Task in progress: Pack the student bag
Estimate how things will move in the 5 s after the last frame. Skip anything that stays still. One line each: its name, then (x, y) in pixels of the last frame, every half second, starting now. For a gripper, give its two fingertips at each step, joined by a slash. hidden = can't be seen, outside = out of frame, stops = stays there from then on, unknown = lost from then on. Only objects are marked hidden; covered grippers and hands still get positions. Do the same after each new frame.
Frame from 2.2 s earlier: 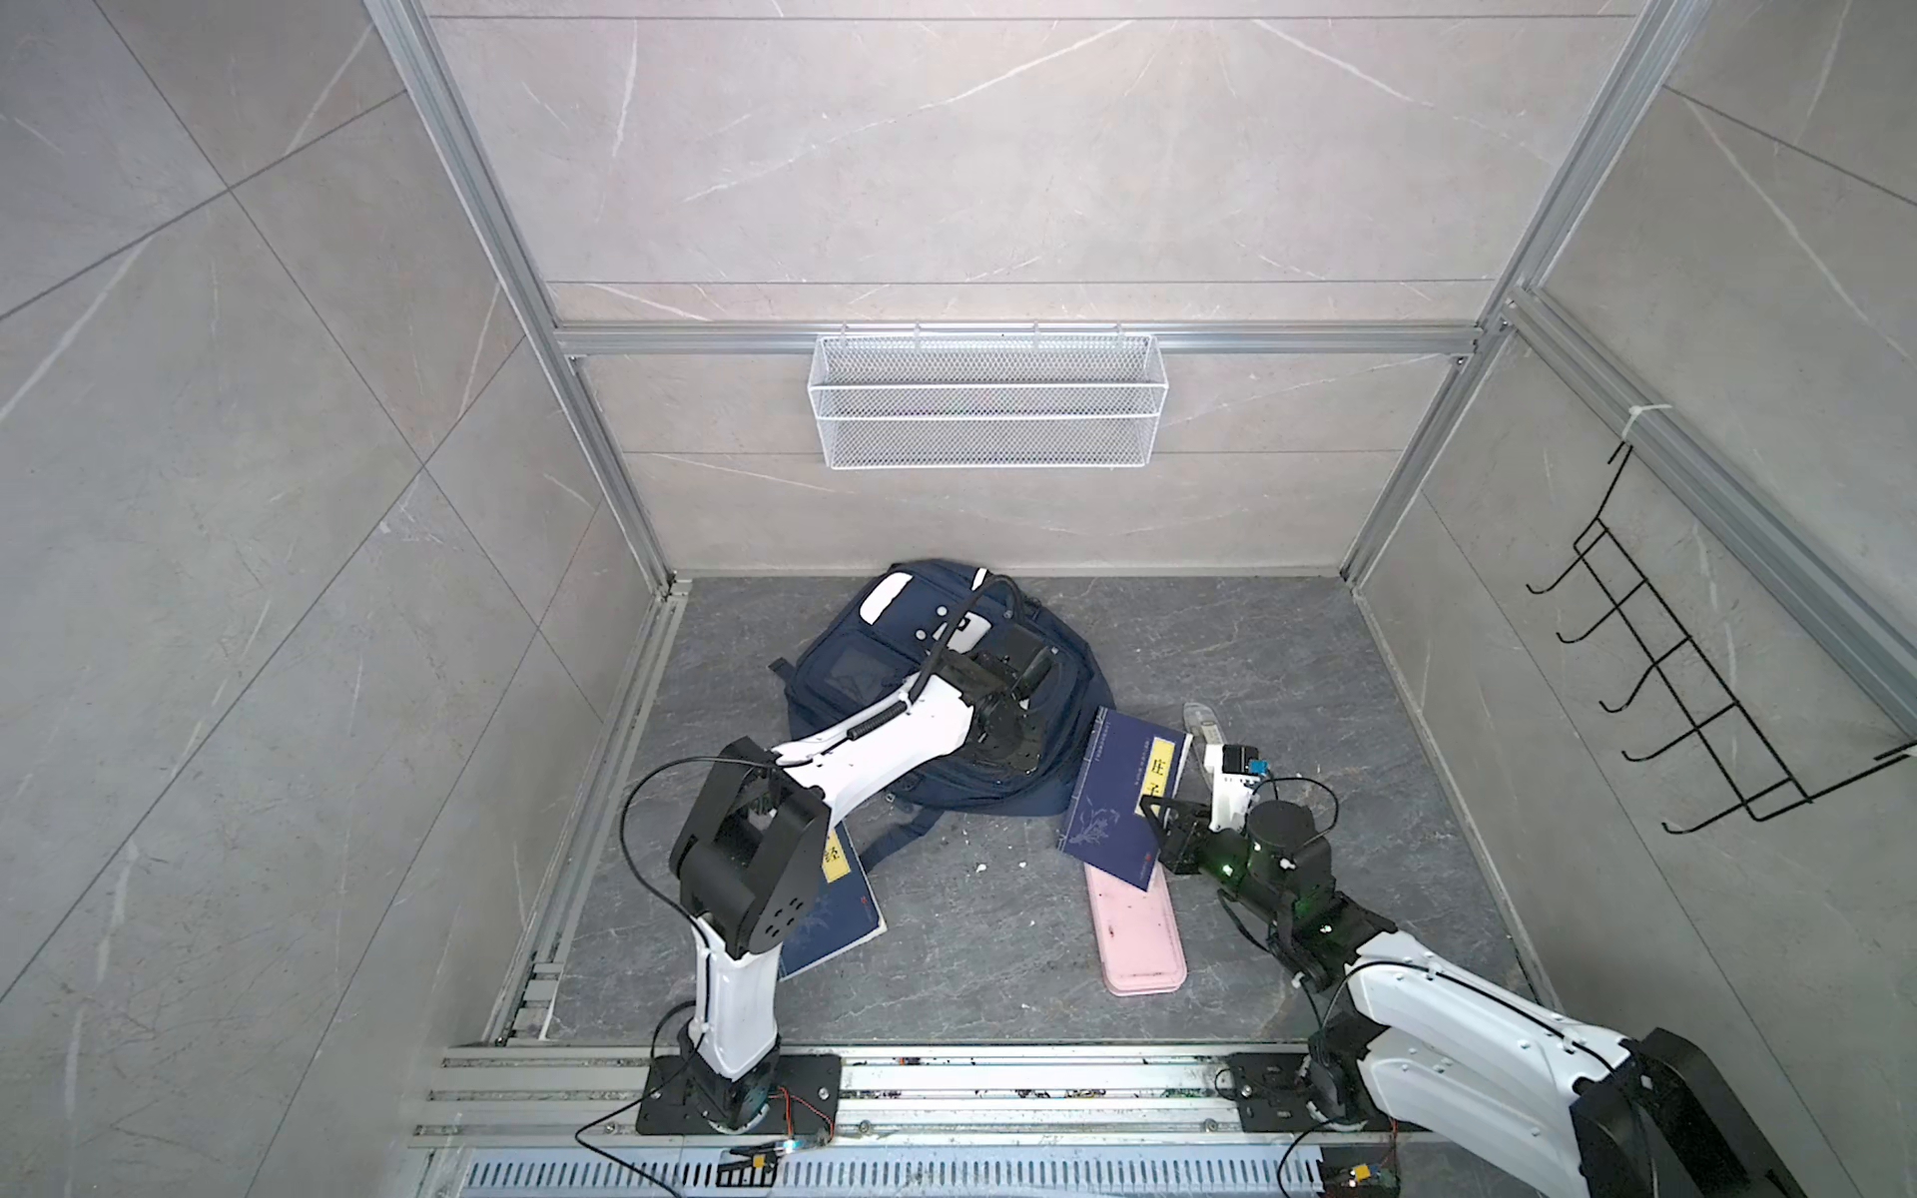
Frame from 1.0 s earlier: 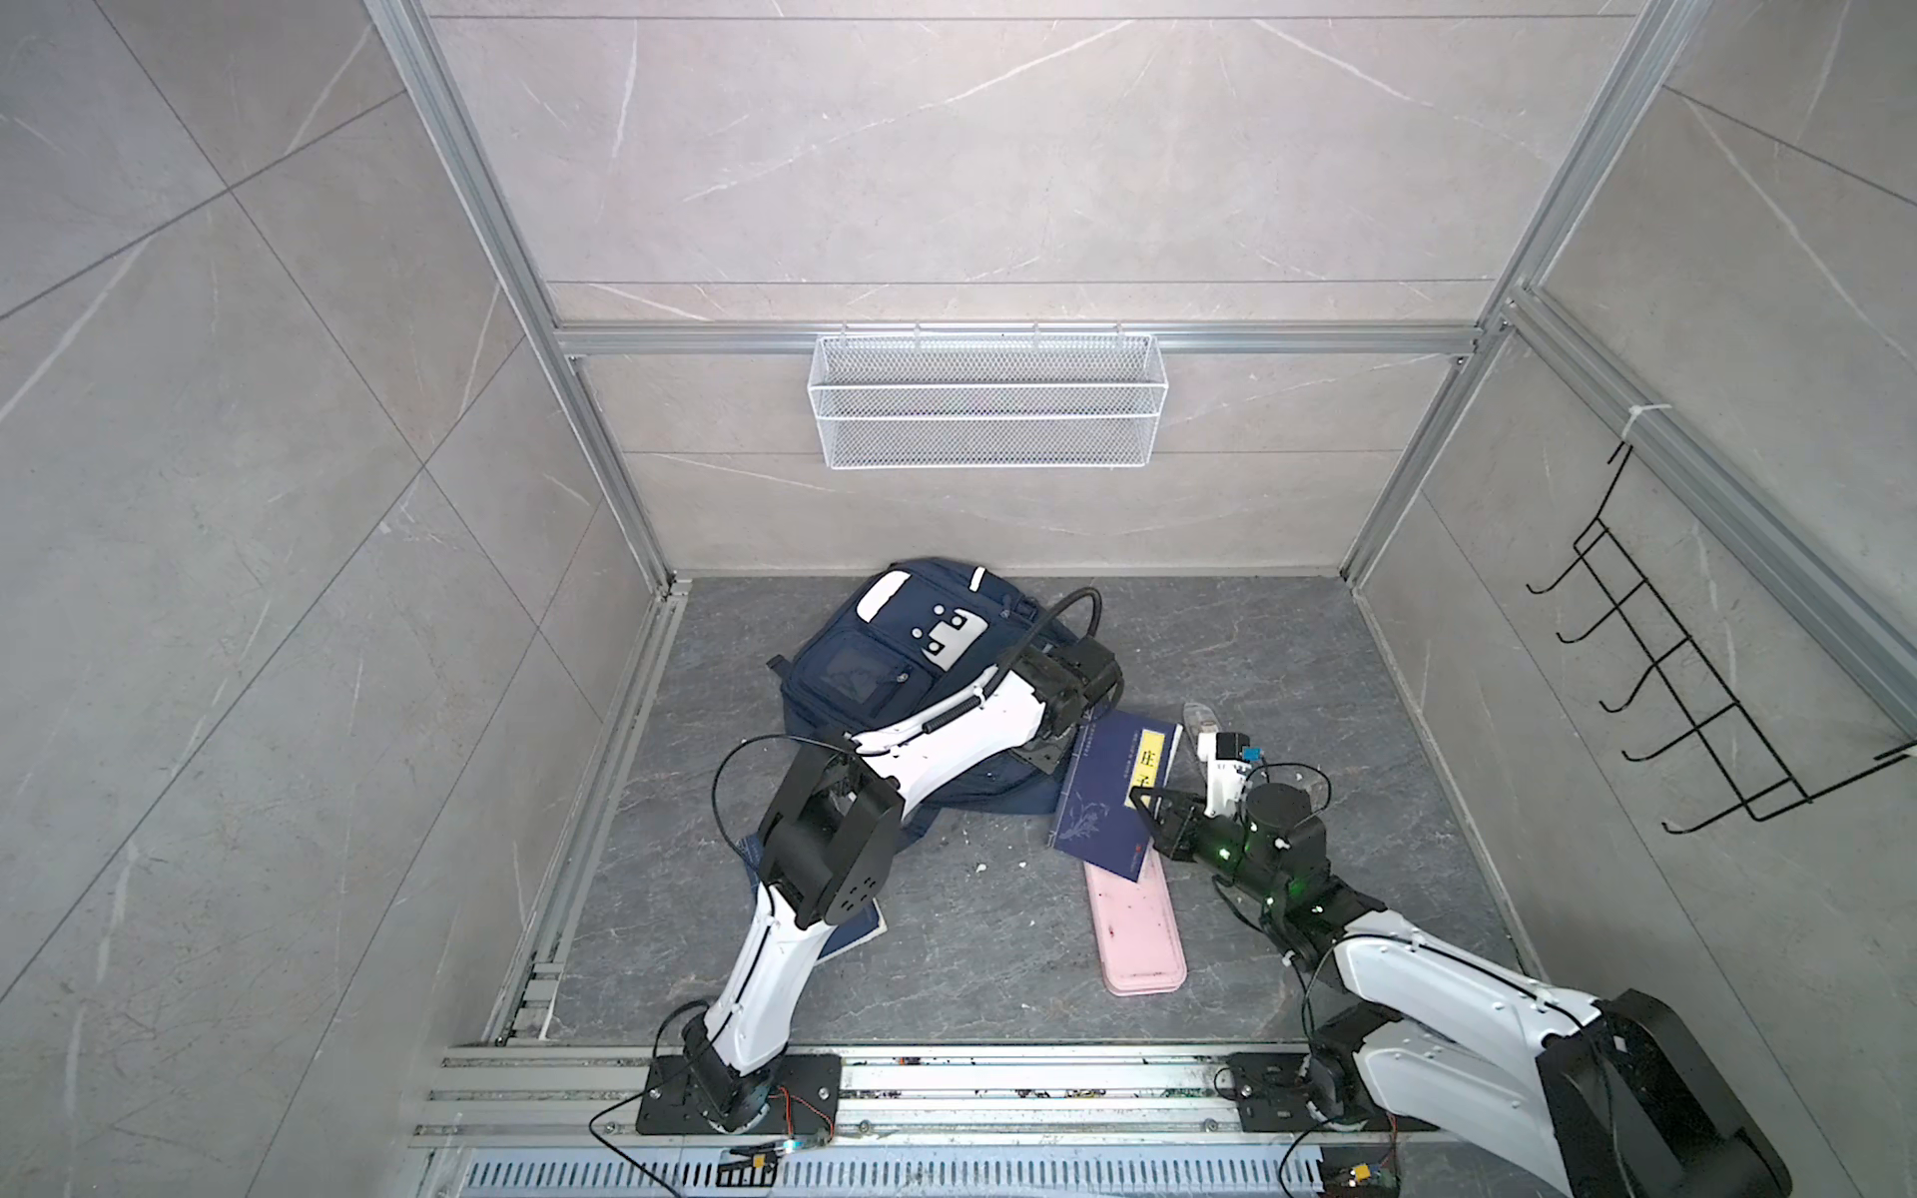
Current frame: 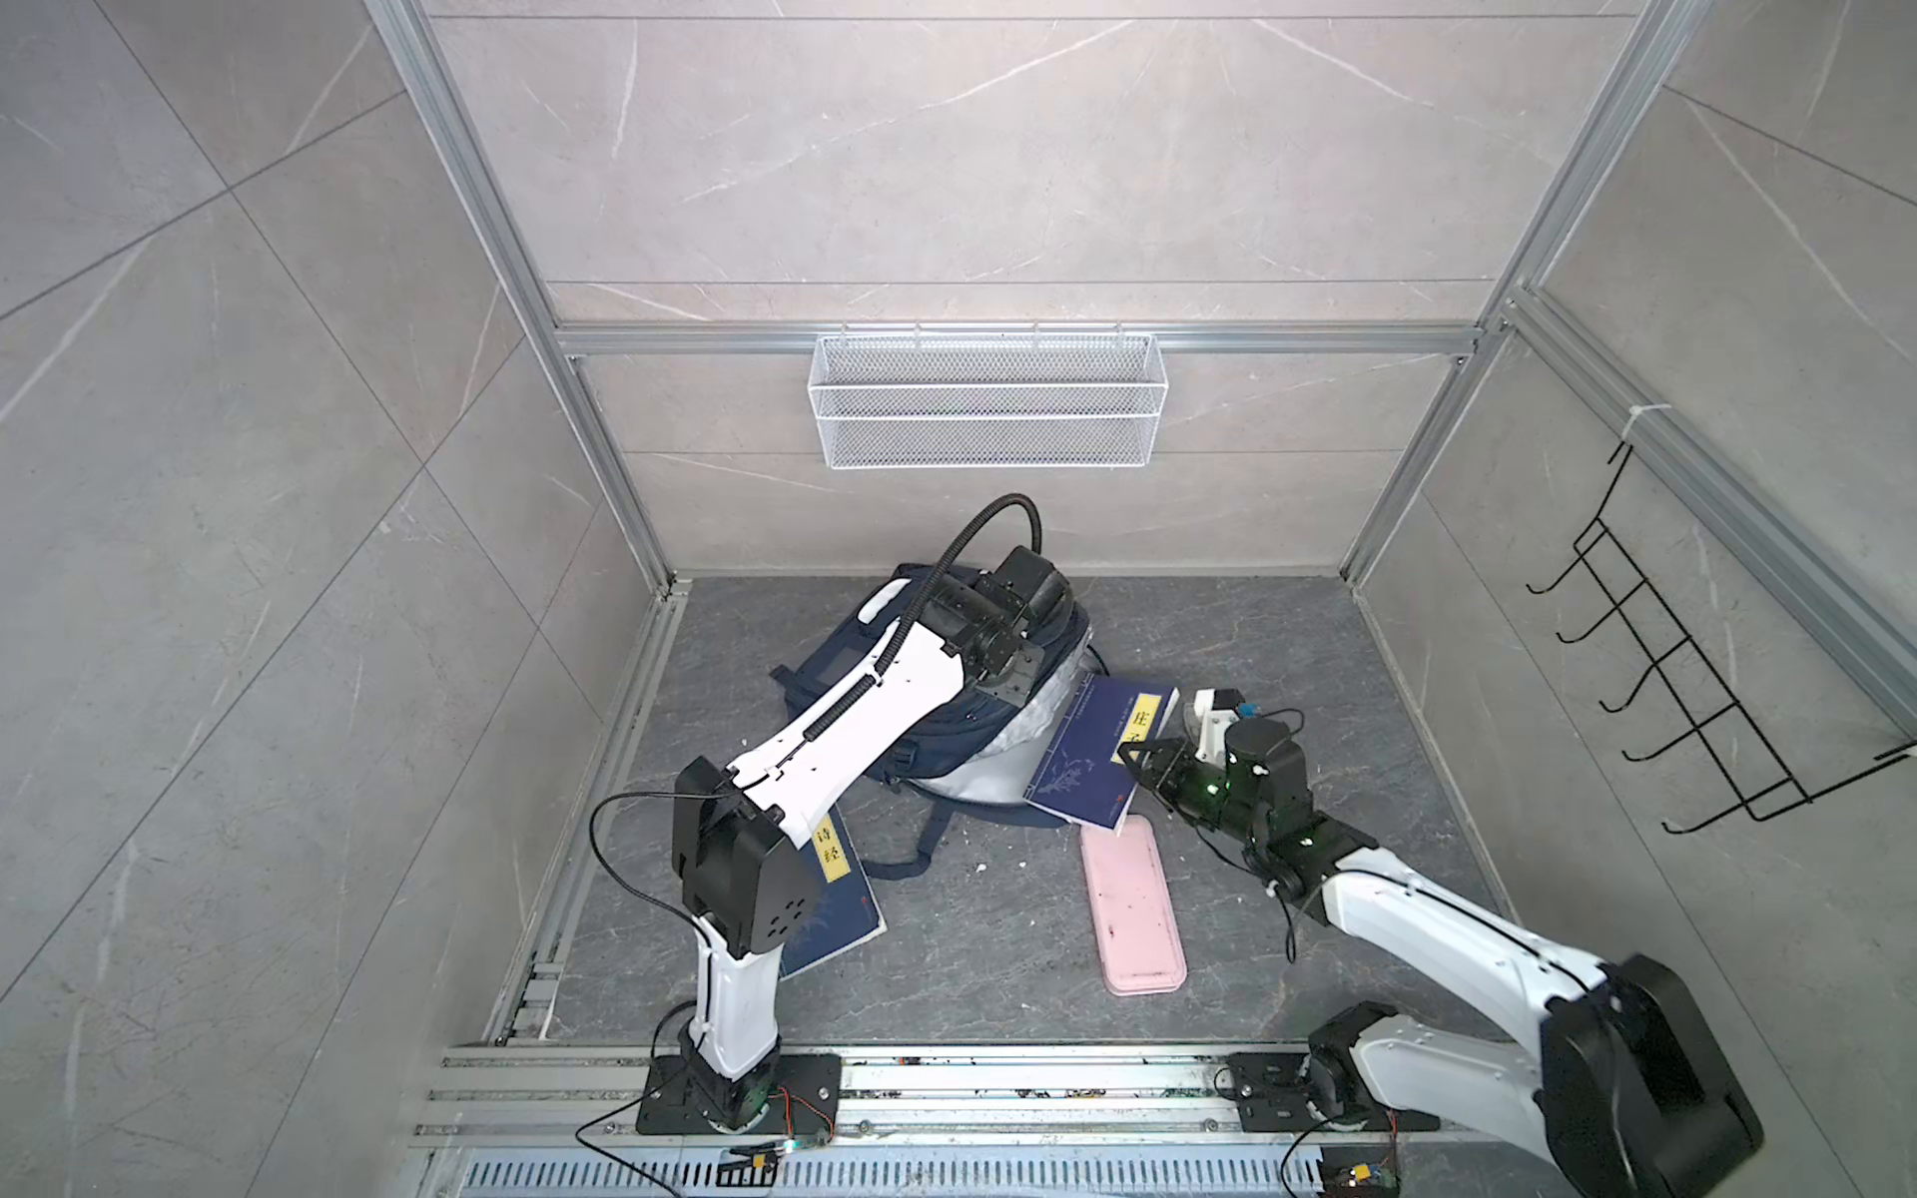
left gripper: (1027, 671)/(1015, 680) (1007, 667)/(995, 676) (986, 664)/(974, 673) (973, 663)/(961, 672) (971, 665)/(959, 674) (989, 677)/(974, 686) (983, 706)/(963, 716) (919, 773)/(898, 788) (836, 863)/(821, 887) (788, 866)/(773, 893) (791, 869)/(773, 896)
right gripper: (1120, 749)/(1123, 761) (1074, 735)/(1077, 748) (1028, 721)/(1031, 735) (1010, 708)/(1013, 726) (1035, 697)/(1037, 720) (1075, 746)/(1082, 770) (1095, 806)/(1111, 837) (1055, 848)/(1082, 887) (982, 872)/(1009, 904) (884, 896)/(914, 922) (851, 887)/(878, 913)

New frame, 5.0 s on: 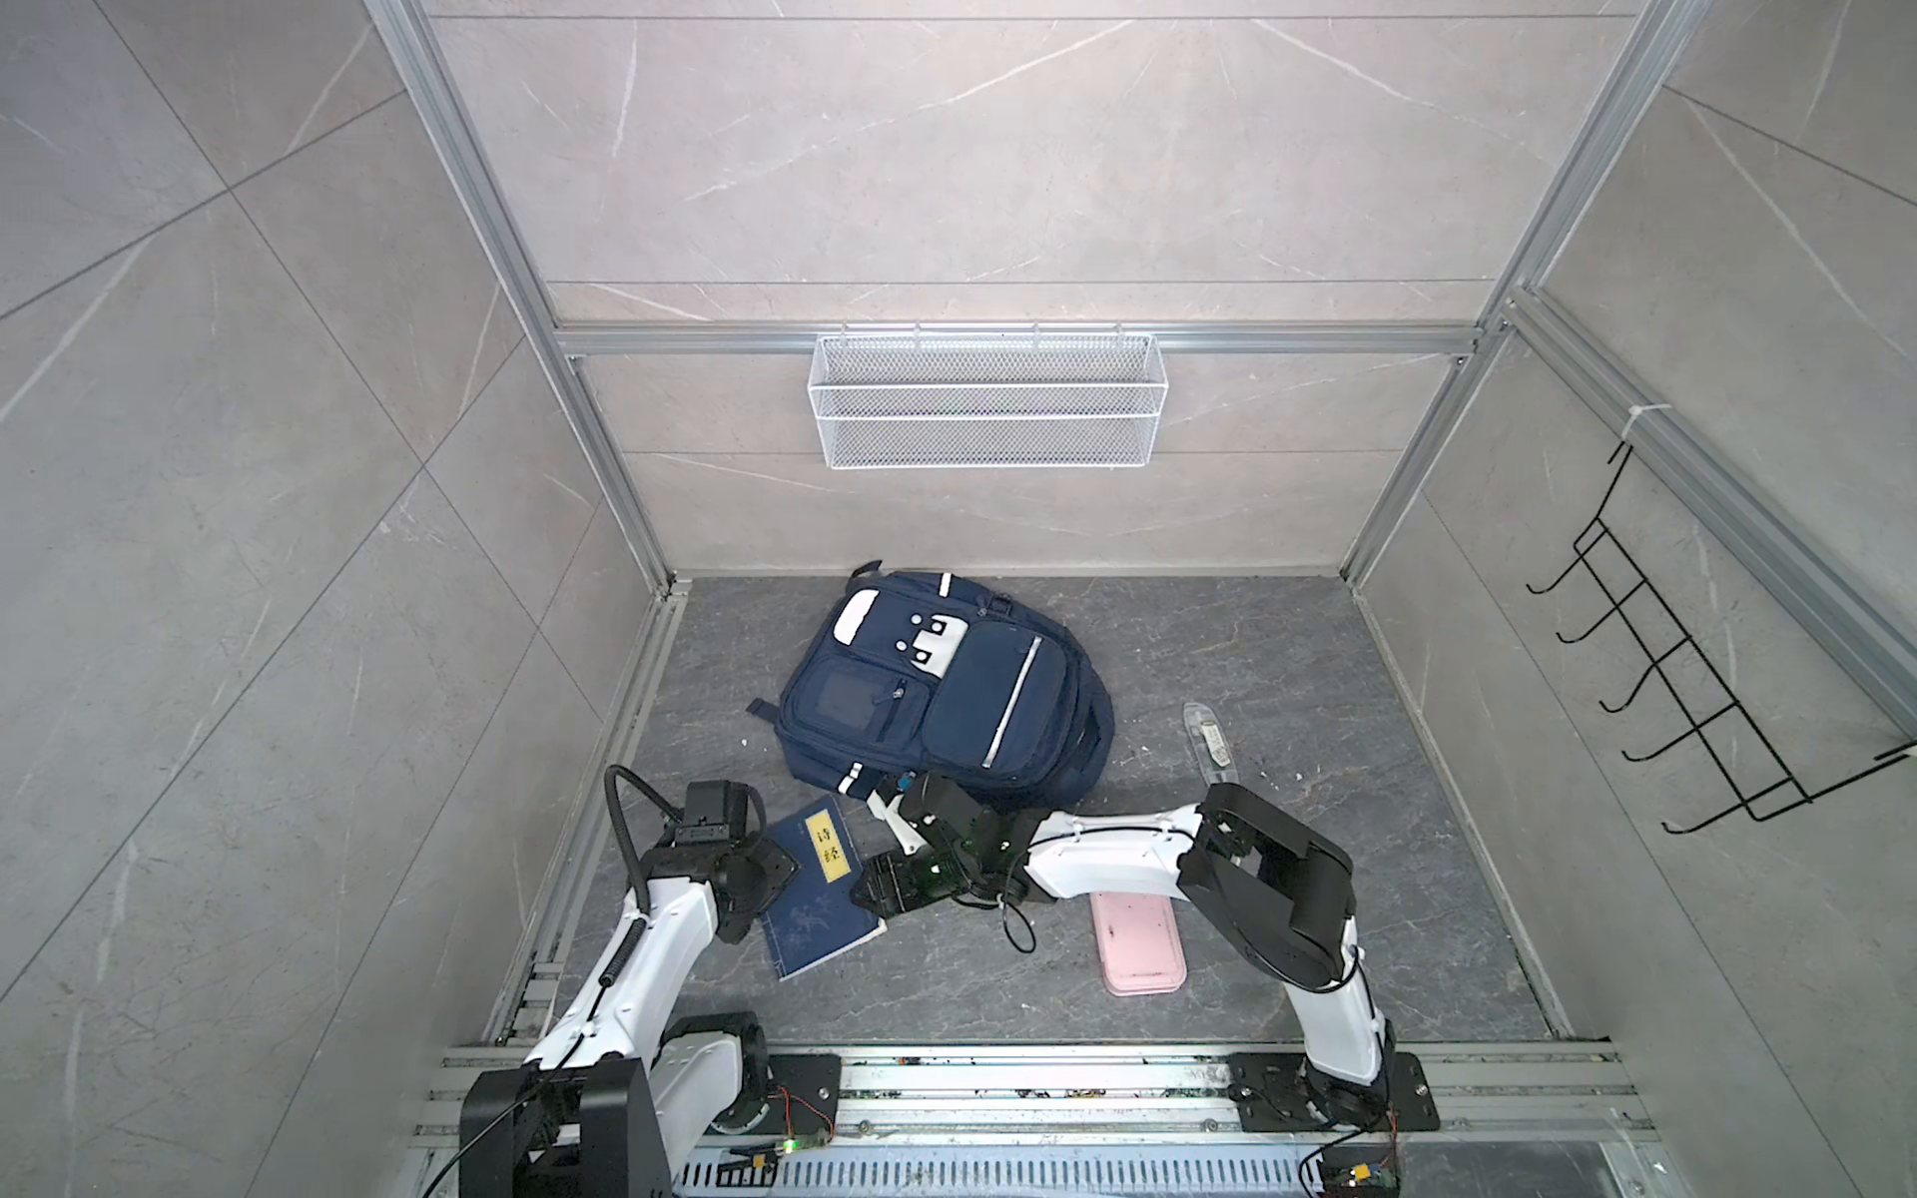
dark blue book with yellow label: (815, 887) (815, 887) (827, 887) (839, 887) (865, 909) (900, 915) (929, 904) (930, 903) stops
left gripper: (791, 869)/(773, 896) (794, 872)/(776, 898) (810, 884)/(791, 913) (827, 896)/(806, 928) (851, 912)/(830, 943) (887, 915)/(869, 944) (920, 904)/(905, 931) stops
right gripper: (851, 887)/(878, 913) (866, 848)/(890, 872) (860, 852)/(884, 876) (854, 857)/(878, 881) (895, 907)/(919, 935) (938, 933)/(959, 963) (970, 910)/(987, 941) (979, 881)/(995, 913) (994, 870)/(1008, 905) stops

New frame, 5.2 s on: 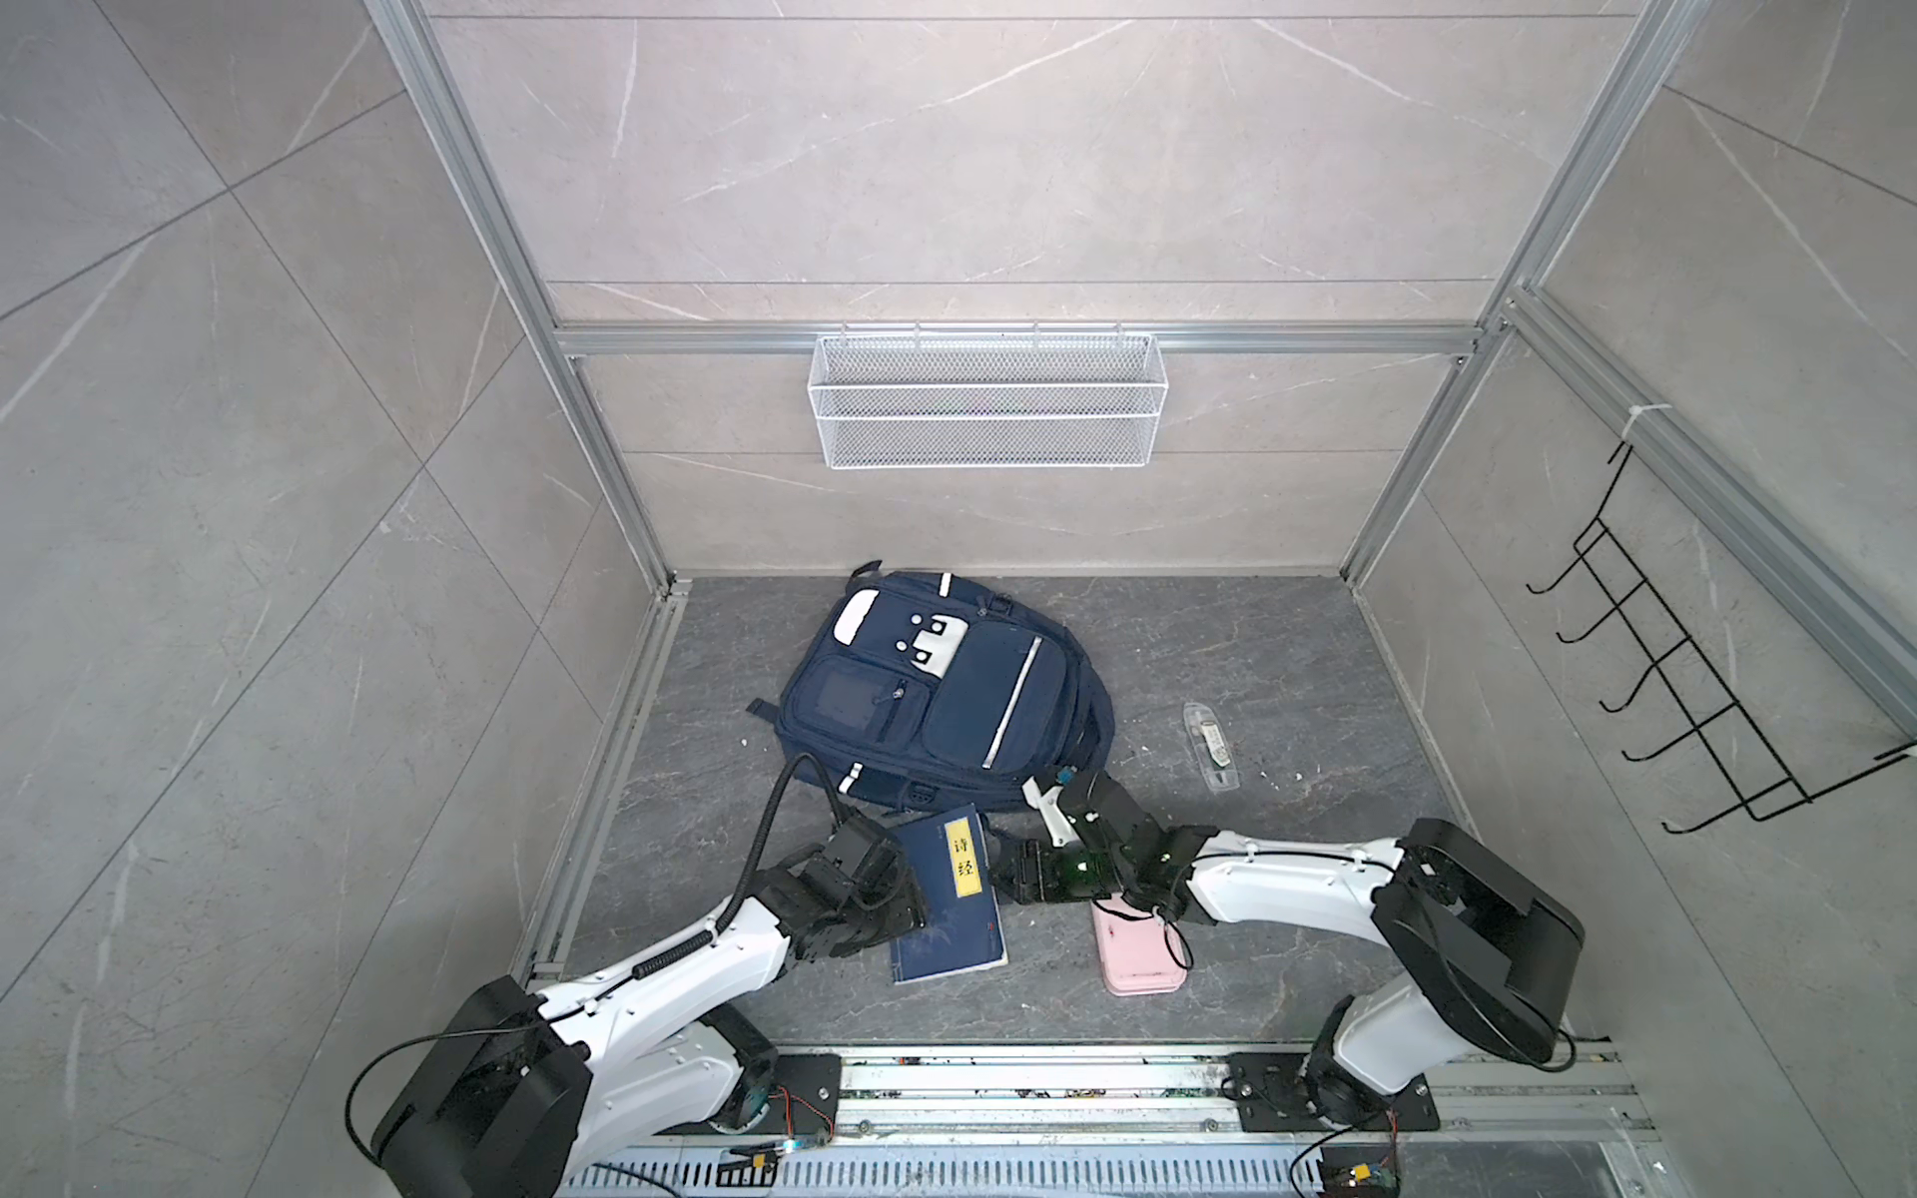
dark blue book with yellow label: (944, 896) (944, 896) (935, 901) (936, 912) (939, 918) (944, 916) (936, 923) stops
left gripper: (926, 901)/(914, 925) (926, 901)/(914, 925) (923, 904)/(911, 928) (918, 915)/(906, 939) (915, 928)/(903, 954) (914, 930)/(902, 957) (915, 914)/(904, 944) (911, 899)/(902, 934) (880, 939)/(870, 966) (896, 931)/(881, 958) (898, 926)/(886, 952)
right gripper: (988, 866)/(1003, 898) (977, 869)/(995, 893) (953, 878)/(973, 898) (956, 884)/(977, 905) (958, 886)/(977, 907) (958, 883)/(977, 906) (951, 890)/(970, 914) stops

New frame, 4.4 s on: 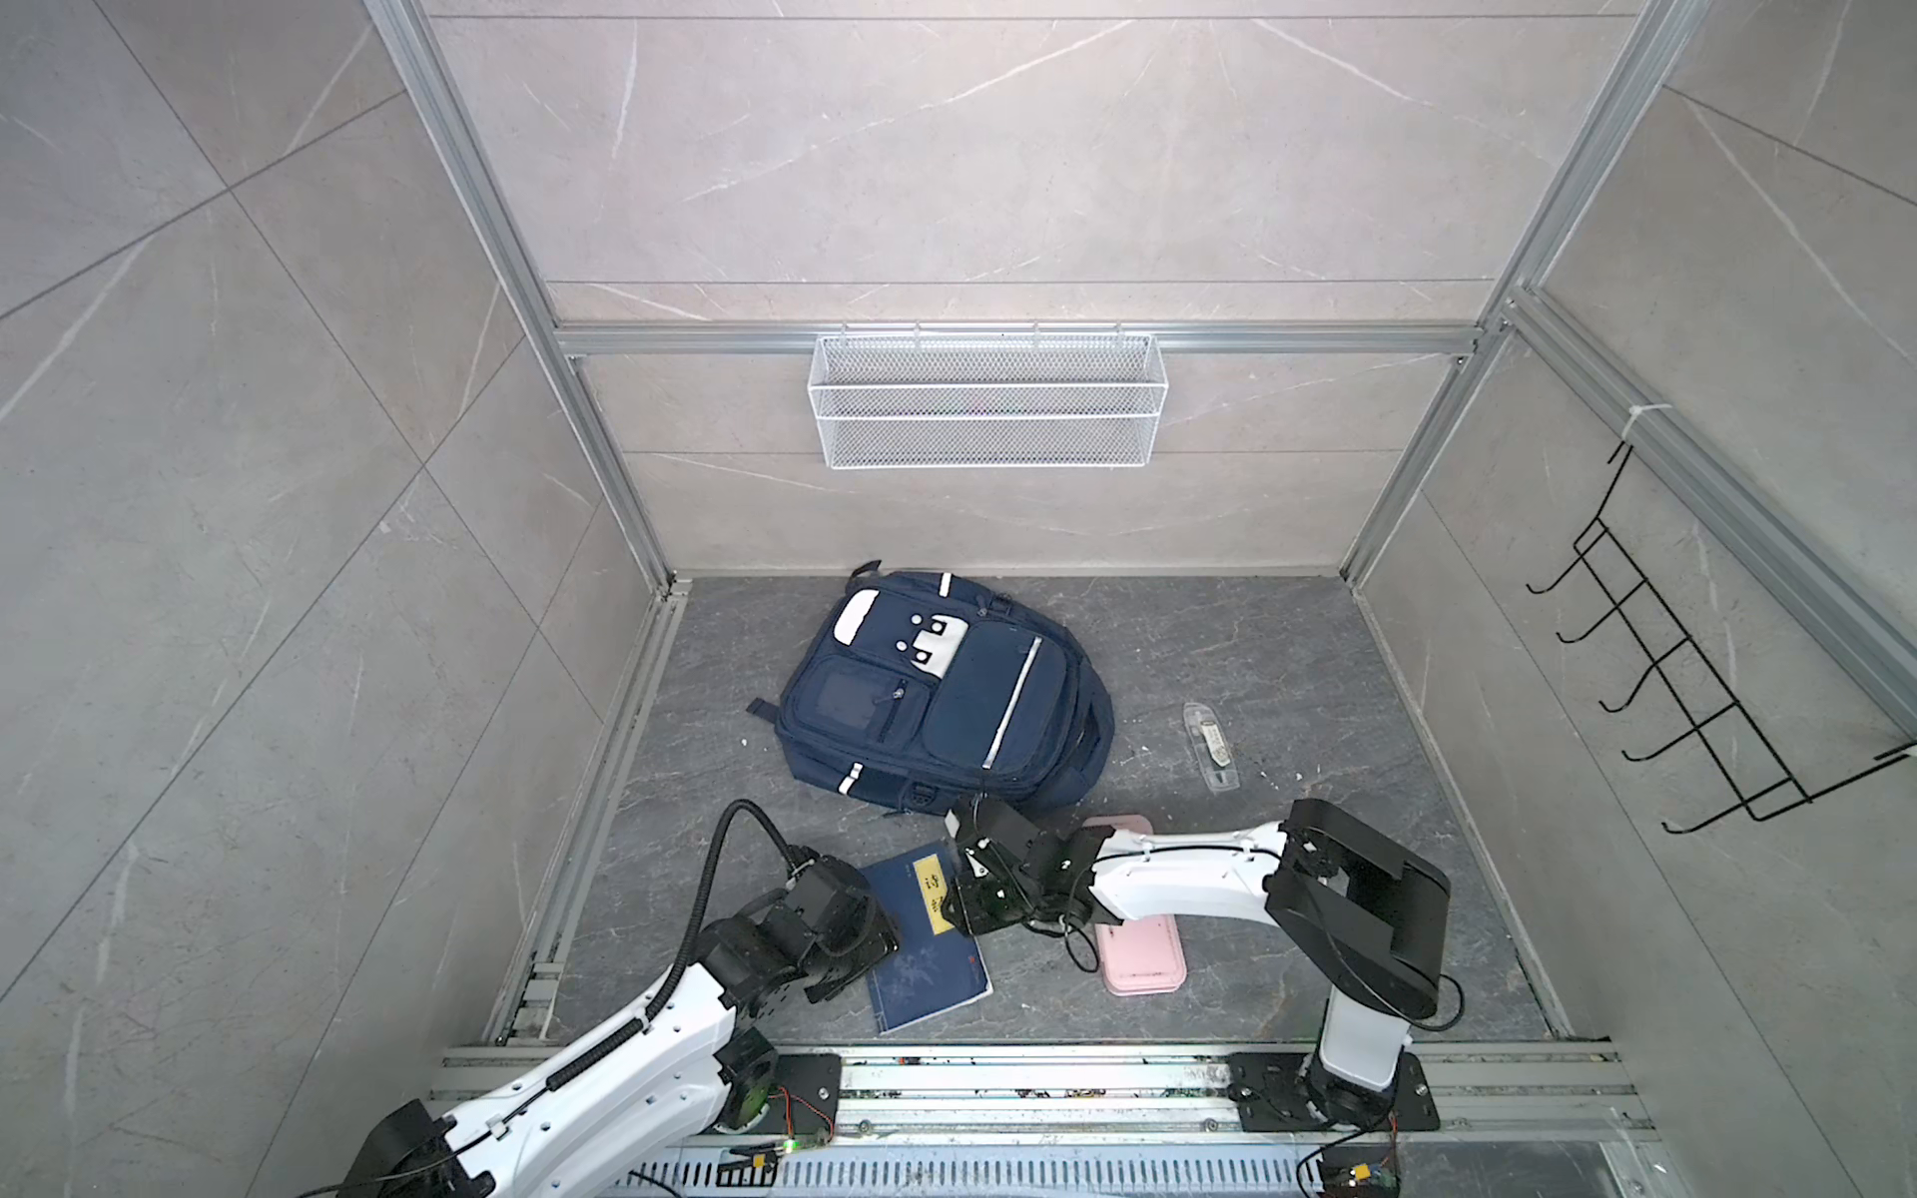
dark blue book with yellow label: (920, 937) (926, 928) (935, 910) (931, 916) (926, 889) (921, 830) (983, 815) (1015, 803) (1015, 791) (1012, 794) (1029, 783)
left gripper: (896, 931)/(881, 958) (896, 931)/(884, 955) (914, 893)/(899, 928) (905, 907)/(893, 937) (889, 890)/(882, 913) (895, 826)/(891, 843) (959, 809)/(953, 820) (988, 794)/(986, 803) (979, 785)/(977, 794) stops
right gripper: (940, 904)/(962, 928) (947, 901)/(968, 925) (953, 898)/(970, 922) (949, 898)/(970, 922) (965, 891)/(985, 920) (1008, 863)/(1031, 900) (1017, 815)/(1048, 852) (1039, 800)/(1060, 830) (1042, 788)/(1054, 806) (1045, 791)/(1054, 803) (1063, 782)/(1069, 791)

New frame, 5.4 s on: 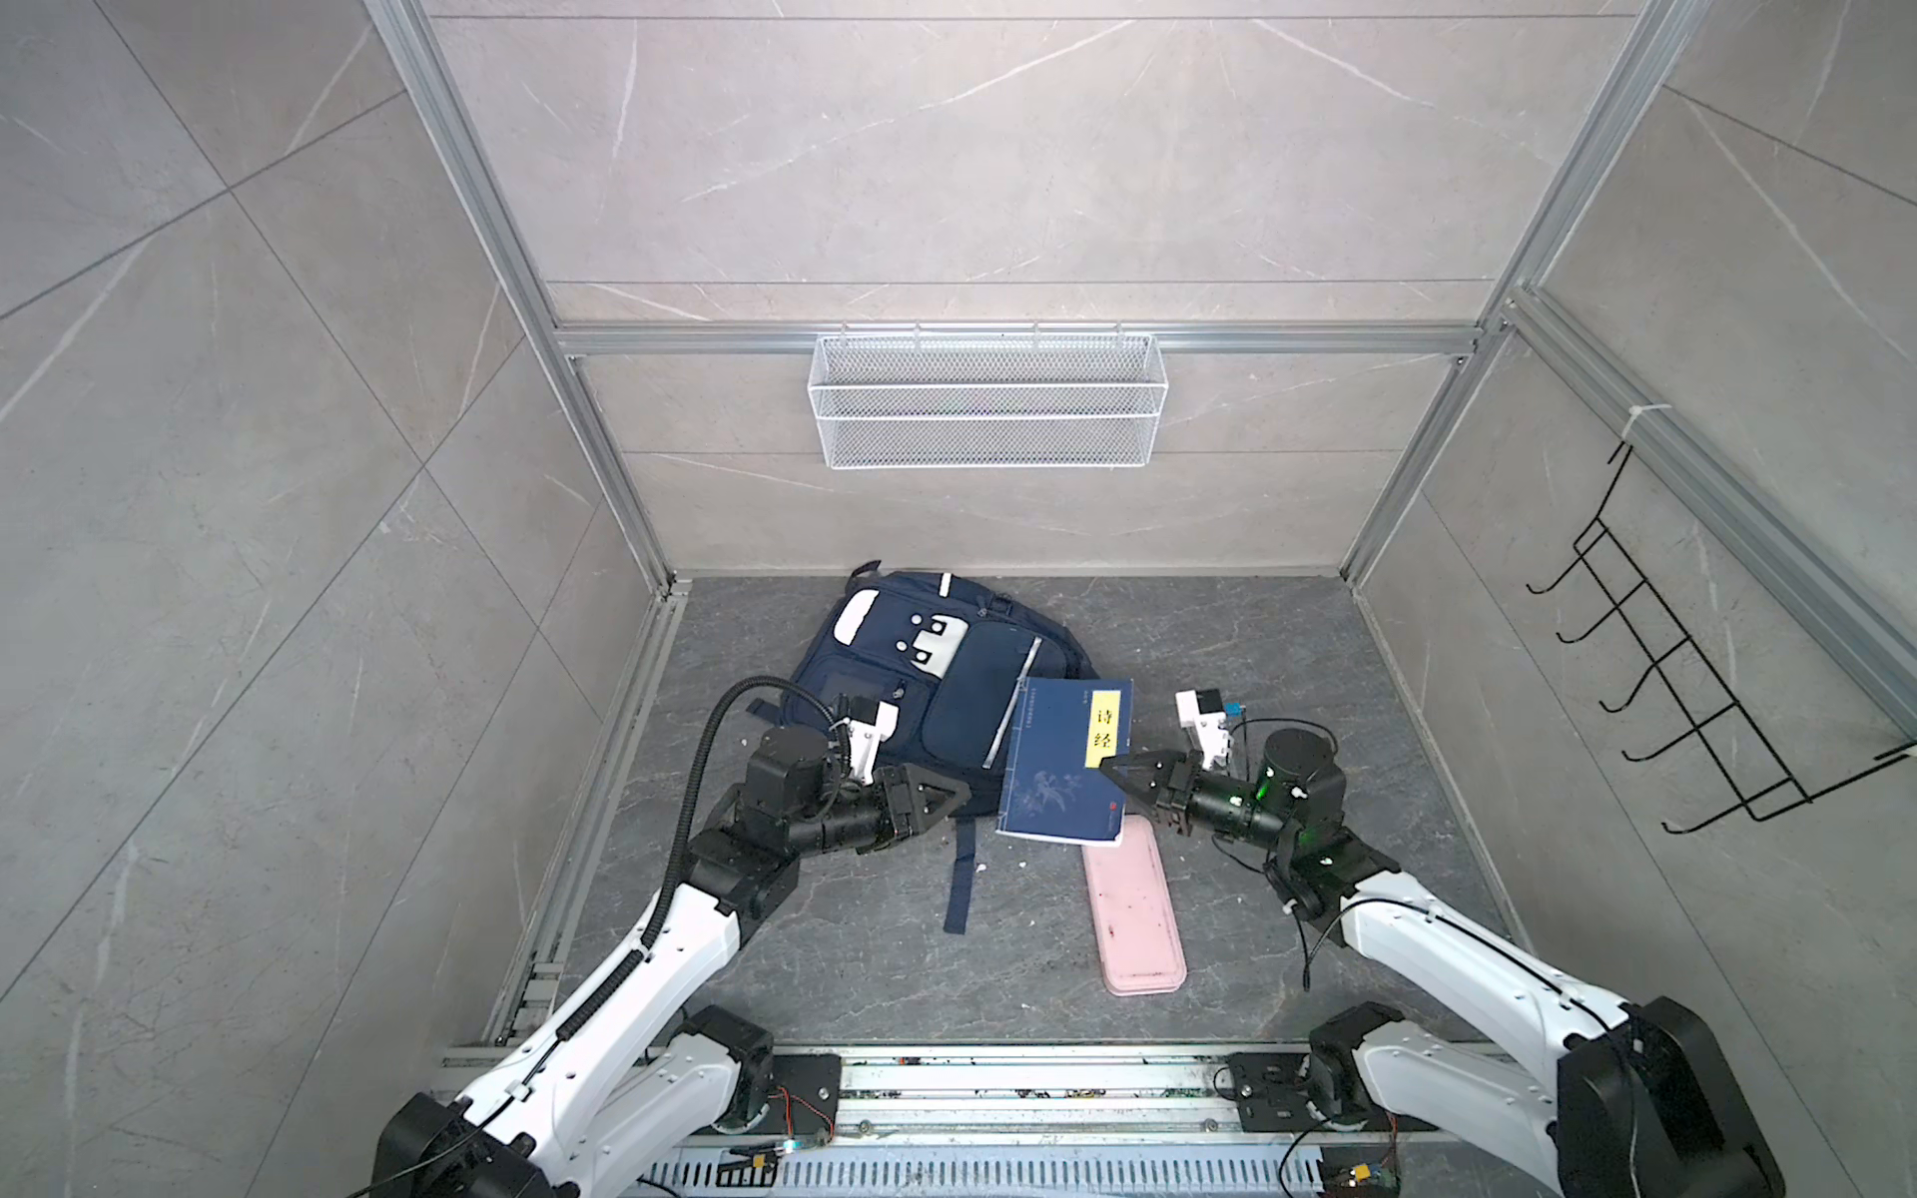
dark blue book with yellow label: (1063, 761) (1159, 740) (1201, 770) (1201, 777) (1197, 777) (1186, 767) (1138, 743) hidden hidden hidden hidden
left gripper: (970, 788)/(958, 806) (991, 773)/(977, 797) (1072, 752)/(1051, 764) (1084, 748)/(1064, 758) (1083, 733)/(1066, 742) (1063, 701)/(1048, 710) (1015, 659)/(1000, 668) (1000, 661)/(985, 670) (985, 664)/(970, 673) (971, 667)/(956, 676) (960, 692)/(945, 701)
right gripper: (1099, 764)/(1105, 773) (1189, 746)/(1192, 758) (1225, 776)/(1228, 788) (1225, 781)/(1230, 793) (1222, 781)/(1228, 793) (1213, 773)/(1219, 785) (1149, 740)/(1152, 752) (1056, 727)/(1059, 741) (998, 733)/(1003, 748) (994, 734)/(1009, 759) (1030, 760)/(1046, 789)

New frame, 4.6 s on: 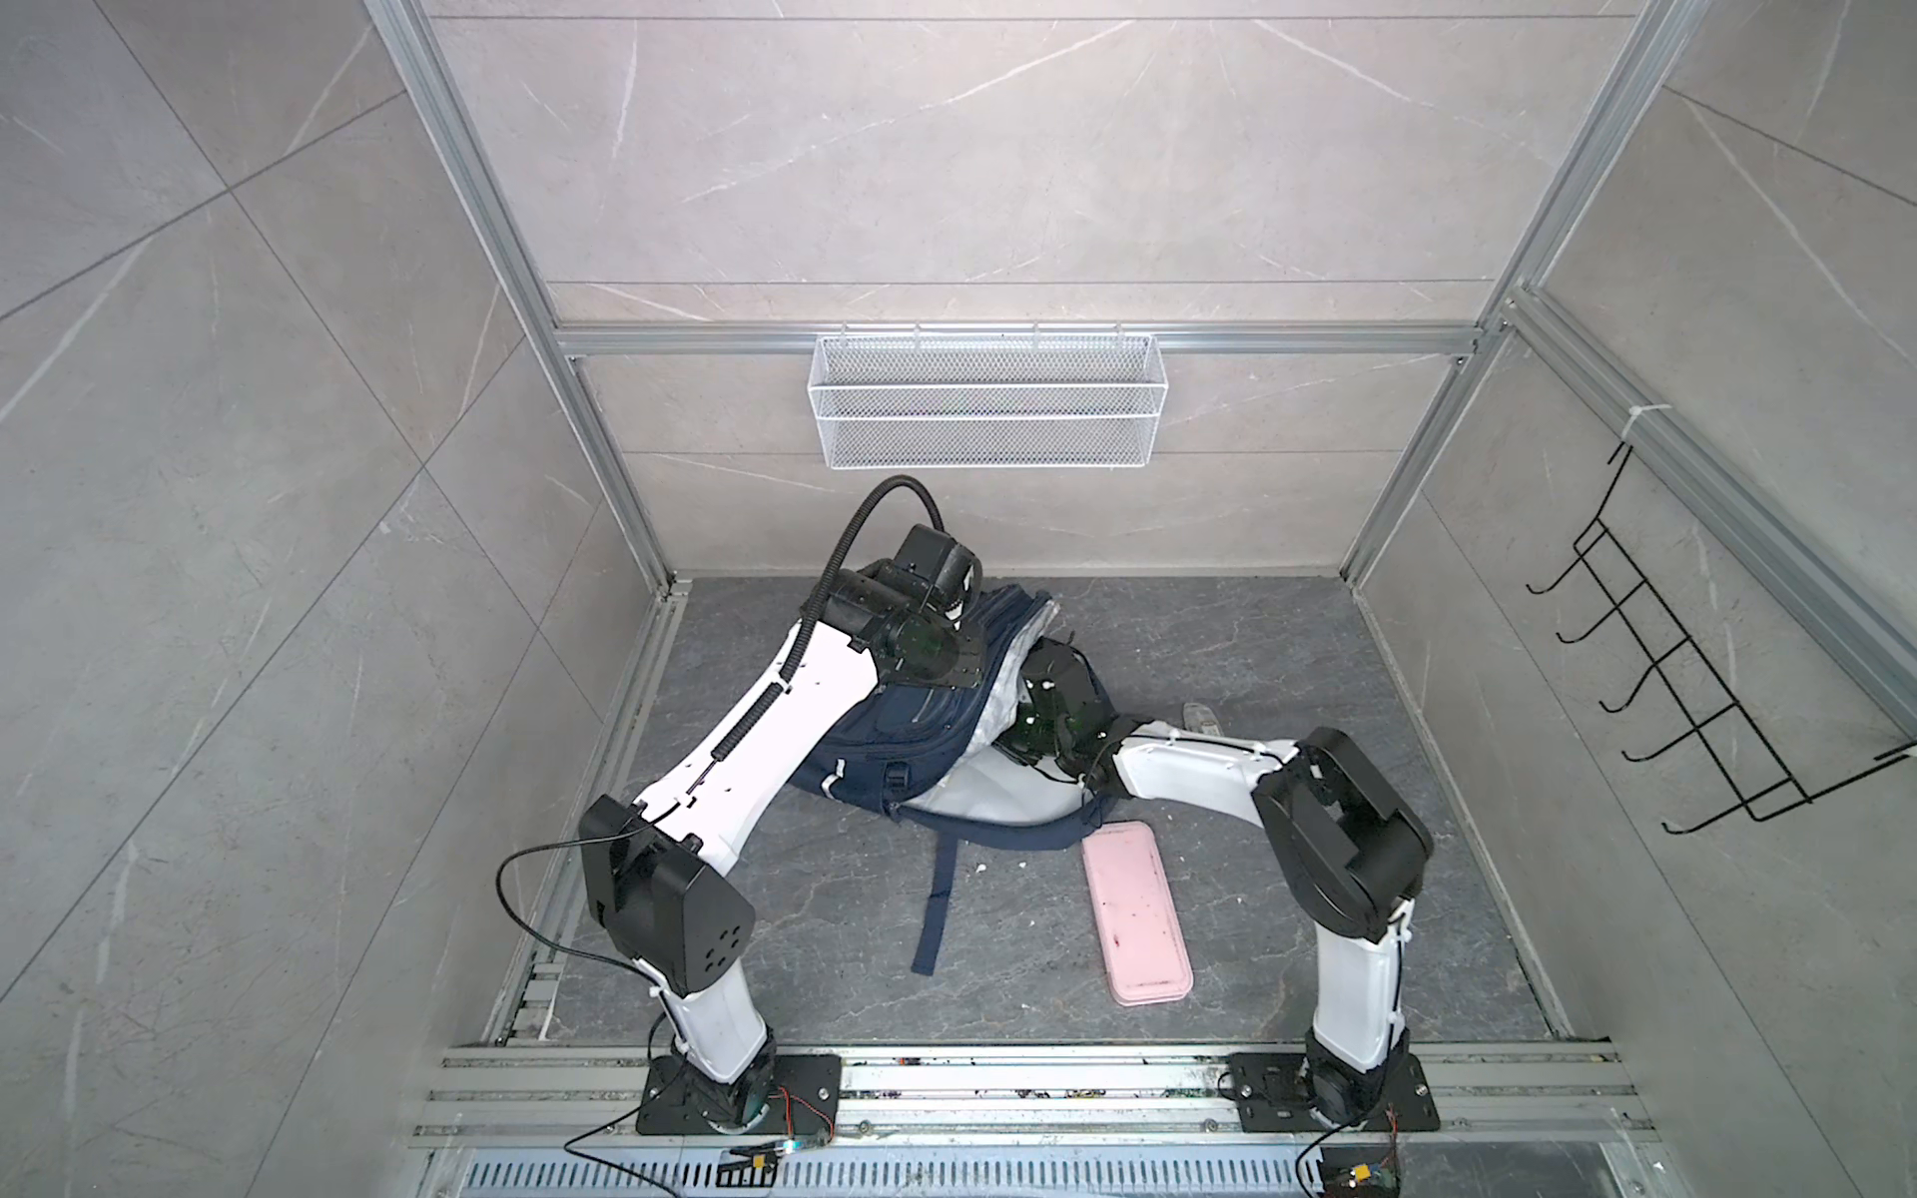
navy backpack: (947, 713) (938, 725) (918, 735) (908, 746) stops
left gripper: (968, 668)/(953, 677) (958, 698)/(944, 707) (1008, 768)/(991, 779) (1015, 833)/(997, 842) (997, 818)/(977, 830) (1018, 845)/(997, 860) (1077, 886)/(1068, 912) (1095, 892)/(1086, 917) (1114, 897)/(1105, 922) stops
right gripper: (995, 734)/(1012, 761) (1039, 767)/(1054, 797) (1109, 824)/(1122, 862) (1135, 866)/(1147, 901) (1126, 878)/(1138, 910) (1114, 890)/(1132, 919) (1110, 898)/(1132, 927) (1115, 895)/(1139, 922) (1119, 893)/(1146, 917) stops

